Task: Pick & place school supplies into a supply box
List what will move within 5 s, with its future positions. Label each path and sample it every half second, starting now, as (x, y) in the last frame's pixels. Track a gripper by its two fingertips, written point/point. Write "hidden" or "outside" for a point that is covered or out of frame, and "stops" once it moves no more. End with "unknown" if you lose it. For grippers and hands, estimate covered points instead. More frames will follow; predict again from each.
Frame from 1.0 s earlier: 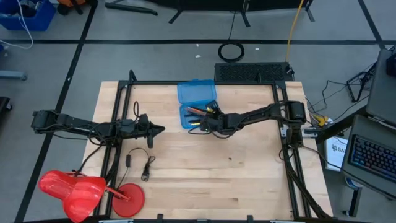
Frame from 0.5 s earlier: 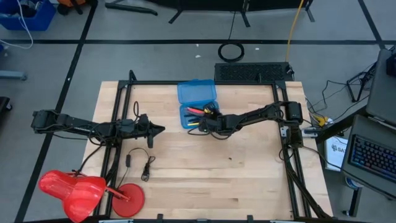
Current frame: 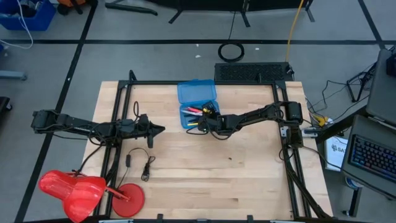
robot's left gripper: (165, 128)/(165, 129) (165, 128)/(165, 129) (165, 127)/(165, 128) (166, 129)/(166, 130) (164, 131)/(164, 132) (158, 123)/(159, 124) (149, 118)/(149, 119) (147, 116)/(147, 117) stops
robot's right gripper: (209, 110)/(208, 108) (204, 108)/(203, 106) (191, 129)/(192, 126) (192, 141)/(193, 138) (210, 141)/(210, 138) (231, 136)/(231, 133) (245, 136)/(244, 133) (248, 138)/(247, 135) (249, 132)/(249, 130) stops

